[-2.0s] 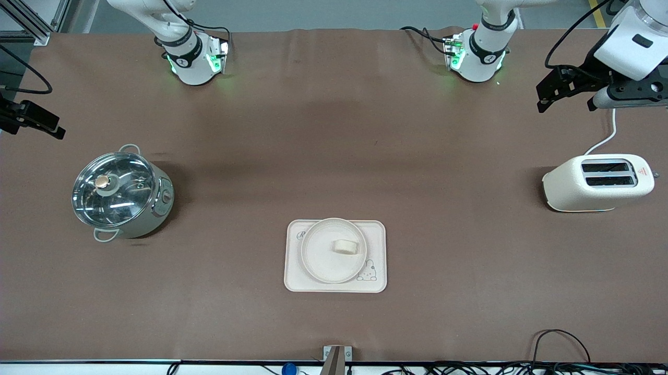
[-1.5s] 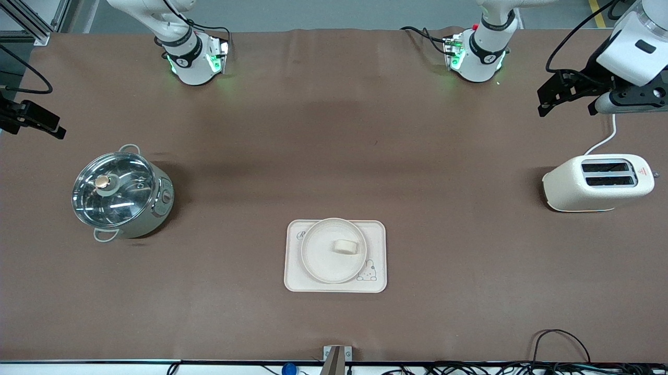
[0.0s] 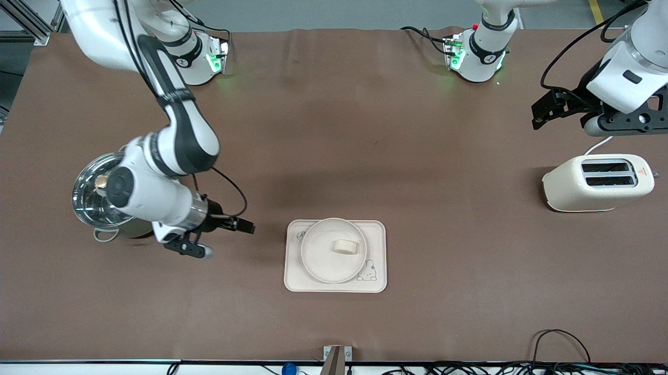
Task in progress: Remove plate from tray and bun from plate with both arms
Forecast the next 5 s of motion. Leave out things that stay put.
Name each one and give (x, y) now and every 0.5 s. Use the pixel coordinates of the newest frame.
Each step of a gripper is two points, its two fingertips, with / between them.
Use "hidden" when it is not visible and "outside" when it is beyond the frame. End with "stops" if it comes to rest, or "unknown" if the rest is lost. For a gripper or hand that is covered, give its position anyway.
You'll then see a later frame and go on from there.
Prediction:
round cream plate: (334, 250) (334, 250) (334, 250) (334, 250) (335, 251) (335, 249) (336, 249) (337, 249) (338, 249) (338, 229) (334, 202)
small white bun: (345, 247) (345, 247) (345, 247) (345, 247) (346, 247) (348, 240) (349, 238) (350, 239) (353, 239) (352, 220) (347, 192)
robot's left gripper: (535, 126)/(579, 125) (534, 133)/(578, 132) (535, 134)/(579, 132) (536, 134)/(579, 132) (537, 133)/(581, 132) (537, 133)/(581, 132) (537, 133)/(581, 132) (529, 139)/(571, 138) (468, 175)/(504, 169) (412, 187)/(443, 177) (408, 188)/(438, 177)
robot's right gripper: (225, 224)/(251, 230) (275, 224)/(300, 229) (284, 230)/(307, 235) (298, 234)/(313, 238) (303, 236)/(310, 237) (304, 238)/(305, 238) (304, 239)/(305, 239) (305, 240)/(305, 240) (306, 238)/(307, 238) (306, 220)/(307, 220) (303, 192)/(304, 193)

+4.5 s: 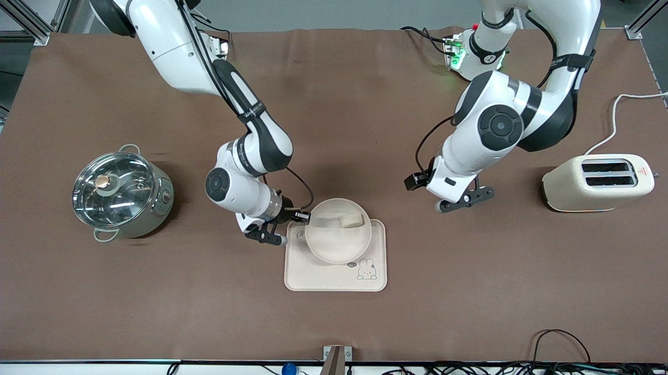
round cream plate: (338, 230) (334, 203) (332, 184) stops
small white bun: (352, 221) (347, 192) (343, 174) (344, 177) (343, 180) (343, 180) (343, 180) hidden hidden hidden hidden
robot's left gripper: (413, 187)/(443, 177) (408, 188)/(438, 177) (407, 188)/(437, 177) (396, 187)/(424, 174) (385, 188)/(411, 173) (366, 189)/(389, 171) (355, 192)/(374, 173) (338, 186)/(353, 168) (336, 188)/(349, 172) (339, 186)/(346, 177) (340, 188)/(342, 186)
robot's right gripper: (306, 221)/(307, 221) (303, 193)/(304, 193) (300, 178)/(301, 178) (299, 178)/(305, 178) (270, 189)/(292, 192) (189, 186)/(217, 187) (83, 169)/(118, 170) (16, 136)/(63, 141) (4, 135)/(54, 137) stops

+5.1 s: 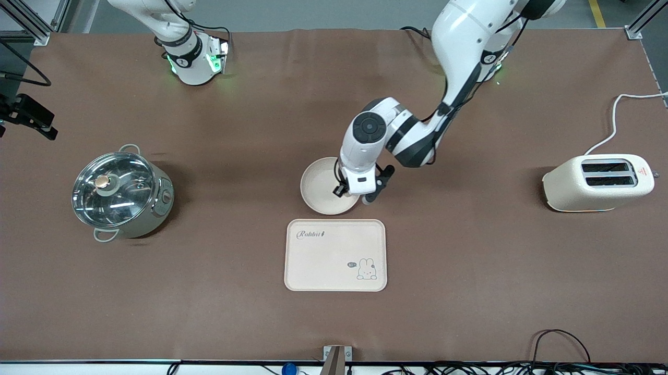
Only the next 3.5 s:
small white bun: hidden (415, 196) (472, 207) (475, 211) stops
robot's left gripper: (344, 190)/(345, 188) (427, 207)/(429, 205) (484, 213)/(488, 209) (473, 217)/(484, 209) (478, 224)/(501, 207) (509, 197)/(544, 180) (540, 163)/(583, 157) (569, 126)/(617, 124)

